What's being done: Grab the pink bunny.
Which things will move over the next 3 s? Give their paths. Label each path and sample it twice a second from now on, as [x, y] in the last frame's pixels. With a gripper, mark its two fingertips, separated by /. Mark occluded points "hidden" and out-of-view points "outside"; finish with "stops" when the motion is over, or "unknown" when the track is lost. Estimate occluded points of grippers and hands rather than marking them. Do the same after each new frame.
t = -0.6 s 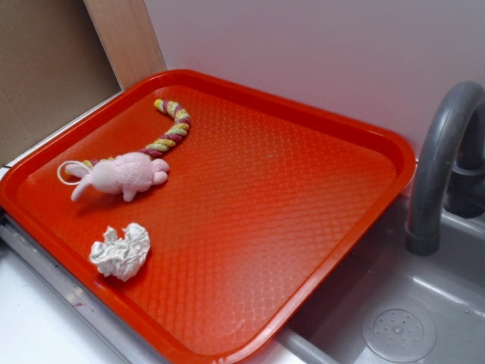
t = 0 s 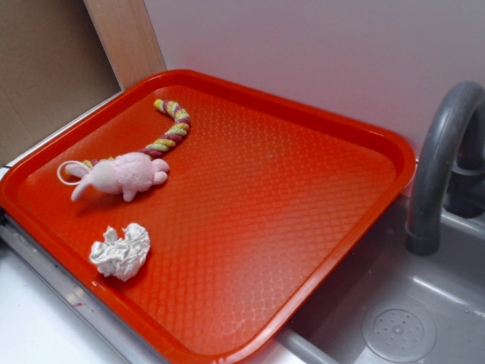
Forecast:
pink plush bunny: [120, 175] [120, 175] [120, 175] [119, 179] [114, 192] [110, 179] [81, 79]
robot's right gripper: outside [20, 25]/[29, 52] [98, 89]/[110, 114] [130, 150]/[134, 181] [133, 179]/[137, 210] [131, 181]/[134, 208] [100, 64]/[112, 83]

